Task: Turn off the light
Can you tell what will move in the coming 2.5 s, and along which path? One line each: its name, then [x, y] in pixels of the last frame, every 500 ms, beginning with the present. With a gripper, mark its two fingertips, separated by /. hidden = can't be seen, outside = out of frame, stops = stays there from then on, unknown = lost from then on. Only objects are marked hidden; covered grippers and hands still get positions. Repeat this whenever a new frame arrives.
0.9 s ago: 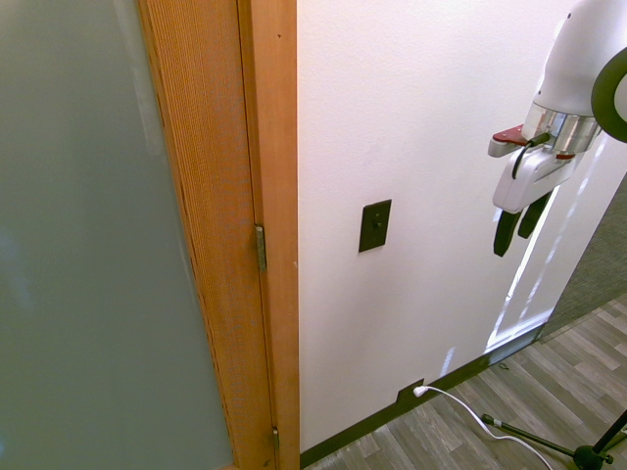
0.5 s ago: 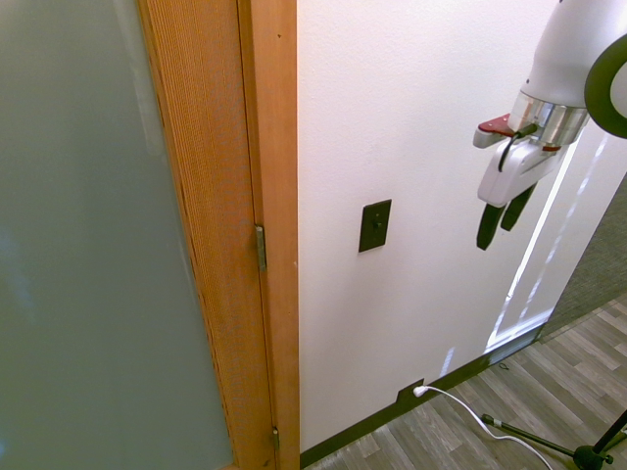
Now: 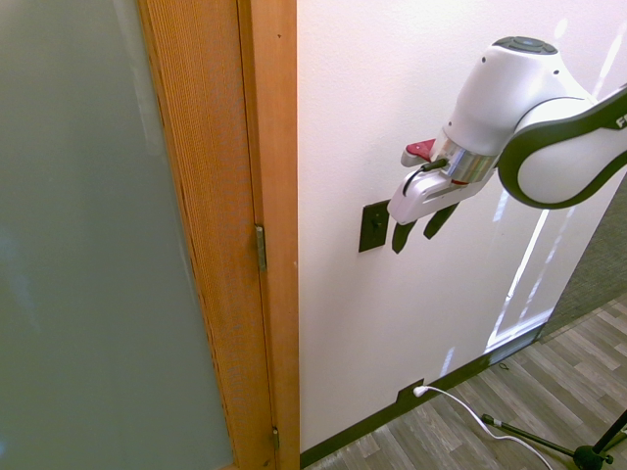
robot gripper with black fingers: [396, 252]/[428, 237] [373, 240]/[406, 226] [374, 237]/[396, 228] [375, 234]/[385, 231] [375, 229]/[380, 227] [377, 235]/[382, 233]

